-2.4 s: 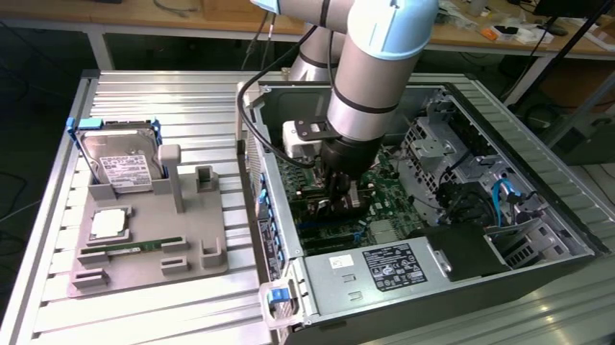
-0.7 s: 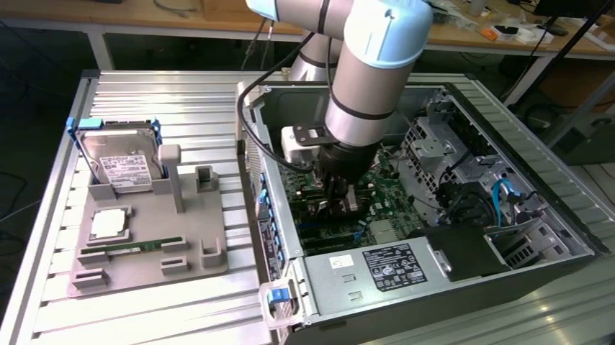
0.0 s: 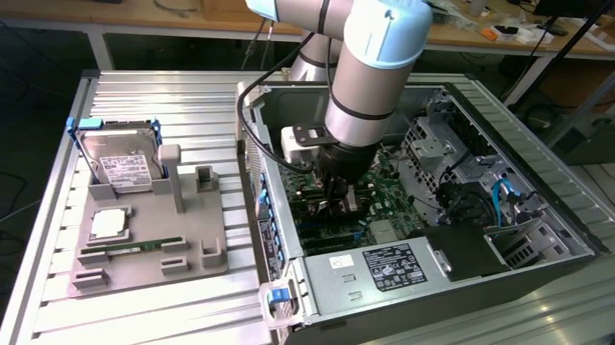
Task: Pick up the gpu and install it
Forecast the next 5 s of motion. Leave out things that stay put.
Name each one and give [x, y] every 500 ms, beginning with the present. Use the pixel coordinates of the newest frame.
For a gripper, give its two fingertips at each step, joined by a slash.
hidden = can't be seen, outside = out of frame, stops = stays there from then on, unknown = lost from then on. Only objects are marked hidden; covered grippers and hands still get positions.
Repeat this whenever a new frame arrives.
gripper: [324, 208]/[327, 216] [324, 208]/[327, 216] [324, 208]/[327, 216] [324, 206]/[328, 218] [324, 205]/[328, 217] [325, 202]/[329, 214] [326, 199]/[330, 211] [327, 195]/[331, 207] [326, 195]/[331, 207] stops

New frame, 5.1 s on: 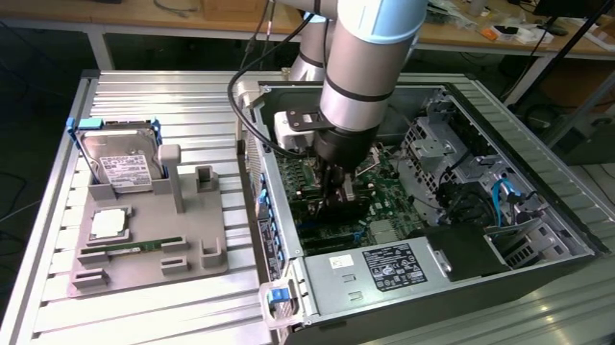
gripper: [322, 199]/[324, 207] [317, 198]/[320, 207] [316, 199]/[319, 207] [316, 199]/[319, 208] [316, 197]/[320, 210] [316, 195]/[320, 207] [318, 191]/[322, 203] [318, 191]/[321, 202] [316, 196]/[316, 197] stops

